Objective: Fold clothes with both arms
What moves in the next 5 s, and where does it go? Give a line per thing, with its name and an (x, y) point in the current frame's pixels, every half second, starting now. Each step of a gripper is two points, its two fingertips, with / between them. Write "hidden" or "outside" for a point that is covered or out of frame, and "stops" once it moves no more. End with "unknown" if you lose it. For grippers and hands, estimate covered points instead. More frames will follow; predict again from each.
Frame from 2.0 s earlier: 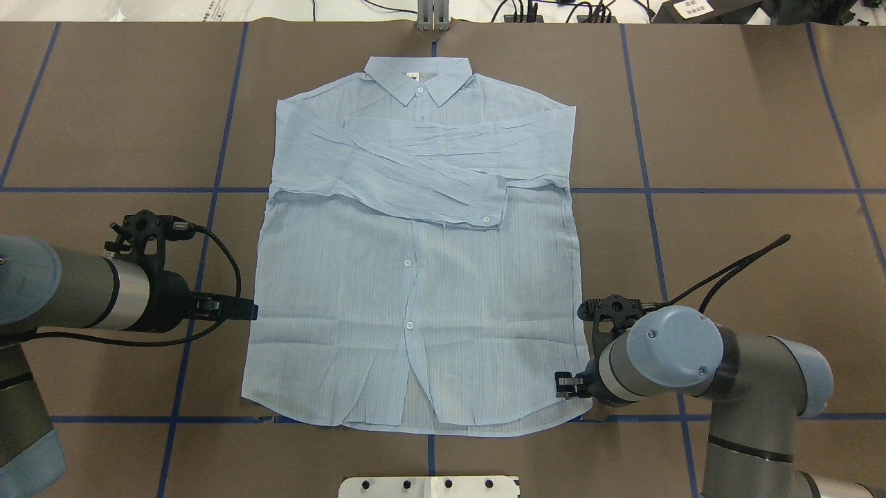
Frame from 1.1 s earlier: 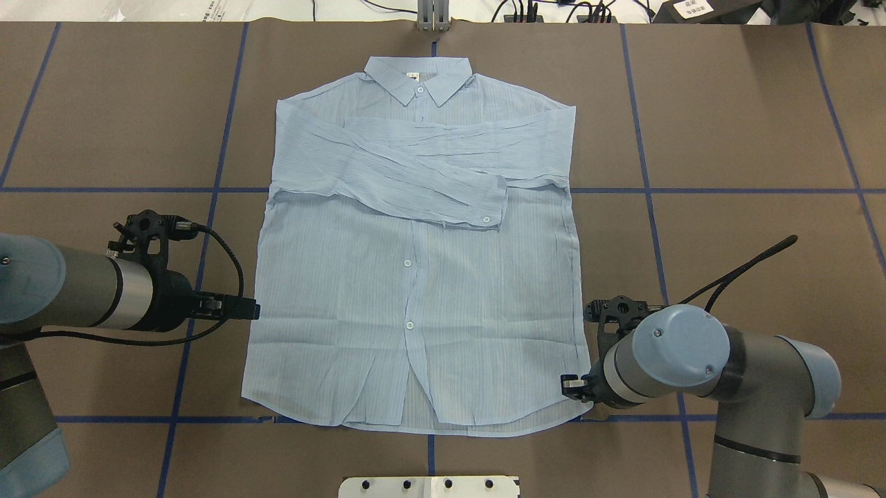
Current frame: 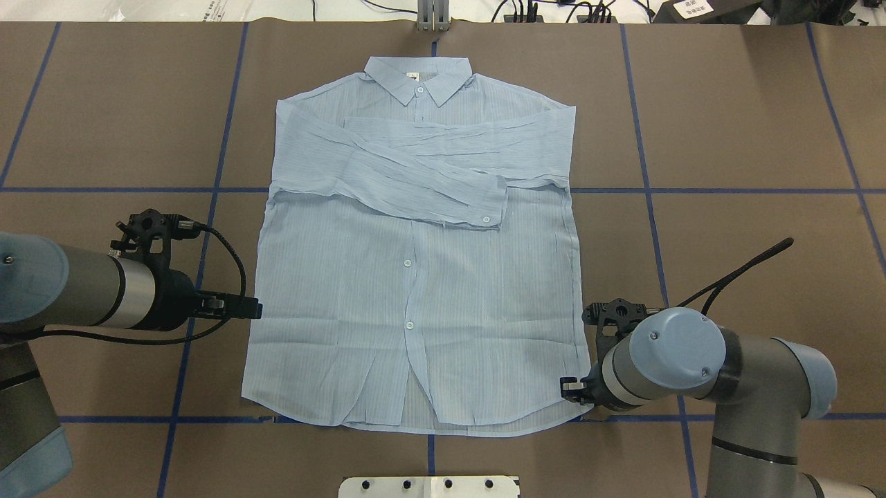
robot's left gripper: (209, 307)/(259, 310) (209, 307)/(258, 310) (214, 325)/(264, 325) (232, 375)/(281, 371) (230, 382)/(270, 378) (234, 382)/(266, 379) (242, 381)/(260, 380) (248, 381)/(253, 381) (248, 381)/(248, 381) (247, 375)/(248, 375) (247, 357)/(247, 357)
robot's right gripper: (582, 398)/(596, 398) (588, 397)/(588, 397) (580, 395)/(580, 395) (575, 391)/(575, 391) (574, 386)/(574, 386) (576, 383)/(576, 383) (579, 380)/(579, 380) (579, 378)/(579, 378) (575, 376)/(575, 376) (579, 363)/(579, 363) (586, 348)/(586, 348)

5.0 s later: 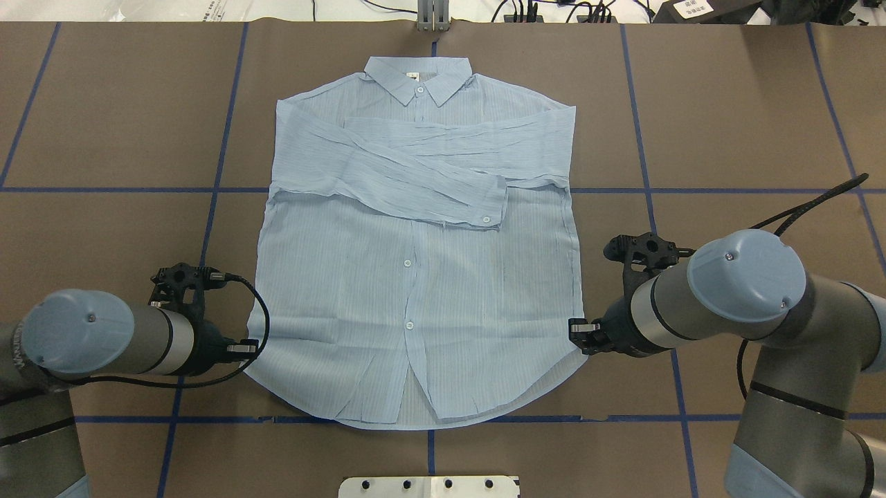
light blue button-up shirt: (419, 249) (420, 243) (421, 234) (421, 225) (421, 215) (421, 194) (421, 172) (420, 158) stops
robot's left gripper: (247, 355)/(248, 355) (245, 338)/(246, 338) (242, 332)/(243, 332) (240, 326)/(241, 326) (241, 301)/(242, 301) (244, 236)/(244, 236) (244, 170)/(244, 170) (252, 111)/(253, 111) (256, 93)/(256, 93) (264, 89)/(265, 89) (266, 90)/(266, 90)
robot's right gripper: (586, 348)/(586, 348) (587, 341)/(587, 341) (599, 320)/(599, 320) (603, 311)/(603, 311) (604, 291)/(604, 291) (590, 235)/(590, 235) (604, 156)/(604, 156) (586, 101)/(586, 101) (572, 86)/(572, 86) (575, 89)/(575, 89) (577, 94)/(577, 94)

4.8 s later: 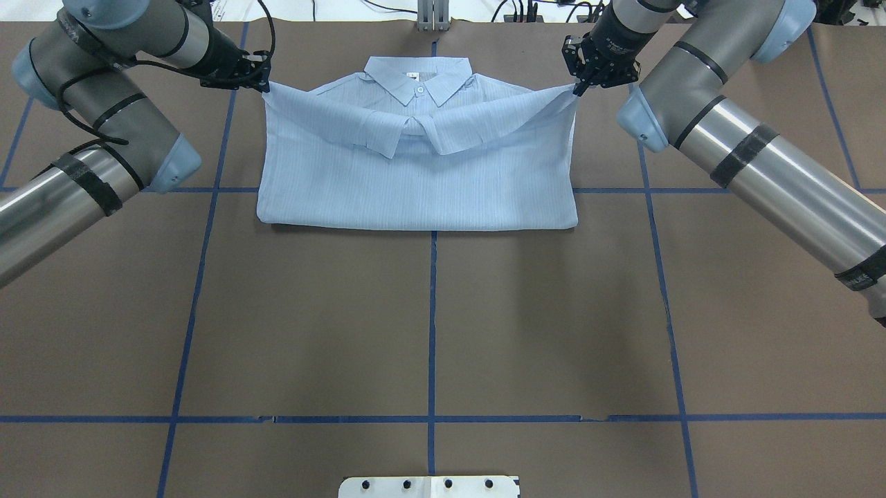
light blue button-up shirt: (418, 154) (418, 154) (419, 155) (419, 155) (419, 155) (419, 155) (419, 155) (420, 155) (434, 164) (468, 198) (506, 266)
robot's left gripper: (266, 89)/(267, 88) (264, 90)/(267, 89) (239, 92)/(278, 82) (237, 92)/(280, 79) (237, 91)/(280, 77) (235, 92)/(278, 79) (233, 94)/(276, 81) (234, 94)/(276, 81) (230, 95)/(272, 82) (221, 100)/(264, 87) (214, 105)/(257, 92)
robot's right gripper: (577, 92)/(577, 92) (571, 95)/(578, 97) (555, 92)/(596, 105) (548, 160)/(594, 171) (548, 204)/(592, 212) (555, 208)/(586, 213) (564, 213)/(576, 215) (570, 215)/(571, 216) (601, 235)/(601, 235) (641, 311)/(641, 311) (645, 477)/(646, 477)

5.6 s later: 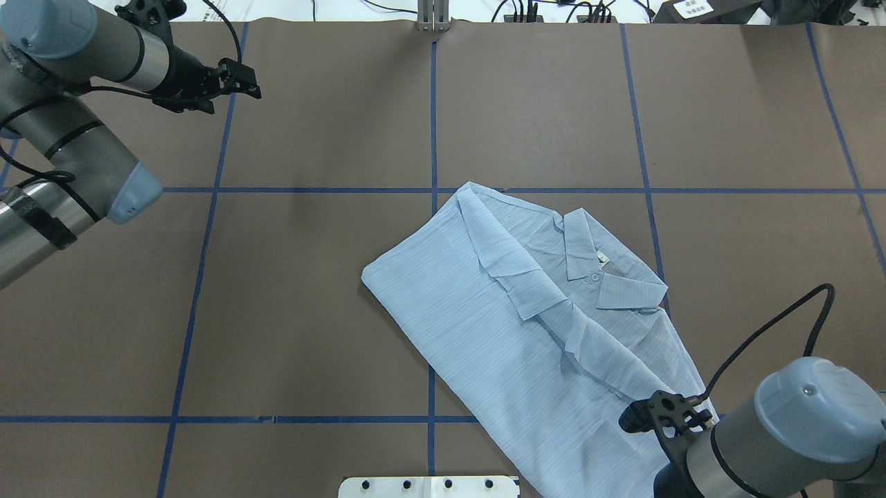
light blue button-up shirt: (551, 346) (551, 346) (551, 346) (551, 346) (551, 346) (551, 346) (551, 346) (517, 323) (478, 292) (458, 261) (454, 255)
robot's left gripper: (215, 108)/(258, 95) (272, 167)/(315, 148) (328, 249)/(373, 228) (346, 274)/(386, 256) (357, 285)/(391, 270) (361, 288)/(390, 275) (376, 282)/(378, 280) (357, 238)/(358, 238) (350, 153)/(350, 153) (372, 110)/(372, 110) (367, 104)/(368, 104)
robot's right gripper: outside (575, 429)/(629, 422) (580, 337)/(633, 340) (581, 317)/(633, 322) (581, 315)/(633, 320) (582, 313)/(634, 318) (583, 310)/(635, 316) (583, 308)/(635, 314) (580, 301)/(632, 307) (583, 288)/(635, 295) (583, 281)/(635, 289)

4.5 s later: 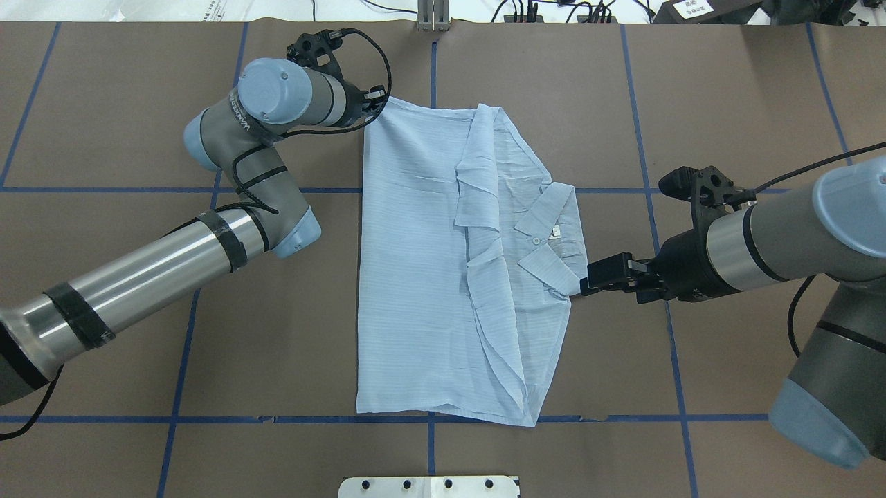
robot's left gripper: (372, 110)/(372, 110) (367, 104)/(368, 104) (353, 92)/(362, 88) (285, 106)/(324, 88) (241, 137)/(281, 118) (234, 143)/(274, 124) stops
robot's right gripper: (583, 288)/(635, 296) (583, 282)/(635, 289) (576, 282)/(628, 288) (536, 276)/(591, 280) (491, 299)/(545, 290) (481, 353)/(531, 335) (485, 364)/(534, 345) (491, 364)/(539, 344) (526, 340)/(574, 318) (572, 326)/(619, 302) (523, 294)/(571, 271)

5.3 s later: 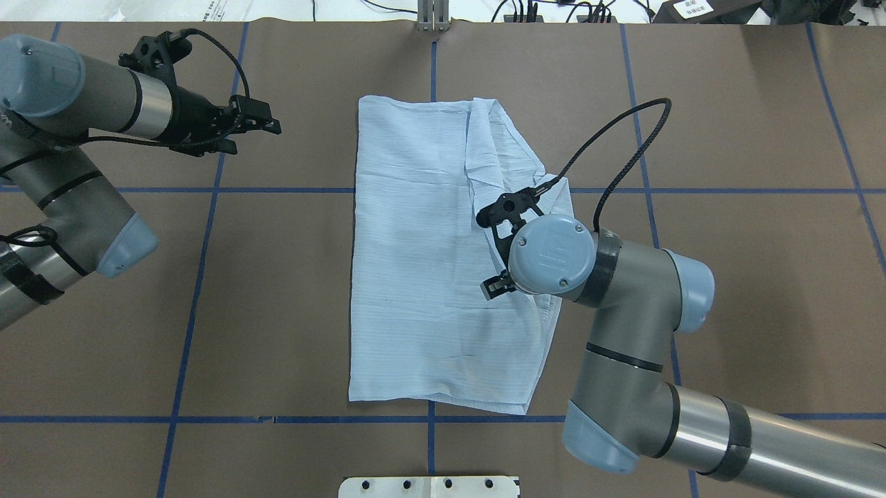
robot's left gripper: (237, 148)/(278, 130) (236, 149)/(276, 132) (238, 149)/(278, 131) (243, 146)/(283, 129) (244, 146)/(284, 128) (249, 146)/(289, 128) (285, 192)/(327, 174) (321, 291)/(368, 272) (333, 373)/(379, 357) (343, 407)/(384, 393) (345, 404)/(383, 391)
robot's right gripper: (492, 279)/(539, 256) (487, 272)/(531, 249) (497, 261)/(540, 238) (517, 247)/(560, 225) (586, 212)/(628, 186) (593, 199)/(636, 174) (582, 213)/(630, 197) (569, 254)/(621, 245) (556, 273)/(608, 266) stops

